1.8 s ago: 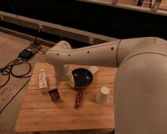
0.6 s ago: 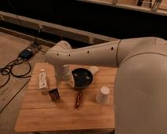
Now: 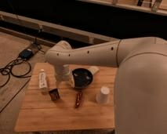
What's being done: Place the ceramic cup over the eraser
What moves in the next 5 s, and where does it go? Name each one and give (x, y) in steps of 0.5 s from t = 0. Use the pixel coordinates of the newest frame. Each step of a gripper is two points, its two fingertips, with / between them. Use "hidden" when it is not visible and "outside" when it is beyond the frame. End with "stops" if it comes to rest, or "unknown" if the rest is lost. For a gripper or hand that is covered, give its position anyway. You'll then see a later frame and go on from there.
white ceramic cup: (103, 96) (103, 96) (103, 96) (103, 96) (103, 96) (103, 96) (103, 96) (103, 96) (103, 96) (101, 95) (95, 89)
robot's right gripper: (58, 88)/(75, 86) (58, 88)/(75, 86) (60, 88)/(76, 86) (73, 86)/(89, 85) (86, 85)/(102, 85) (95, 88)/(111, 90) (98, 91)/(114, 93) (99, 92)/(115, 94) (98, 93)/(113, 95) (101, 93)/(106, 93) (100, 87)/(101, 87)

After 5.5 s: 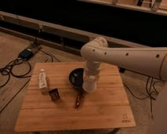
white ceramic cup: (90, 84) (80, 81) (75, 79) (76, 79) (76, 79) (76, 79) (76, 79) (76, 79) (76, 79) (73, 79) (66, 82)
robot's right gripper: (91, 81)/(92, 81) (81, 76)/(82, 76) (76, 74)/(77, 74) (76, 74)/(77, 74) (76, 74)/(77, 74) (76, 74)/(77, 74) (76, 74)/(77, 74) (76, 74)/(77, 74) (76, 74)/(77, 74) (73, 74)/(74, 74) (66, 77)/(67, 77)

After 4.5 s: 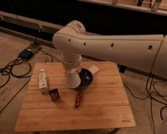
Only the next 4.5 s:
white ceramic cup: (73, 79) (66, 82) (59, 85) (54, 89) (53, 92) (53, 94) (54, 96) (55, 96) (55, 97) (55, 98)
robot's right gripper: (73, 74)/(74, 74) (66, 77)/(67, 77) (59, 80)/(60, 79) (53, 84)/(54, 83) (50, 88)/(51, 87) (51, 90)/(52, 89) (52, 92)/(52, 91) (50, 95)/(56, 88) (47, 99)/(59, 84) (47, 99)/(59, 84)

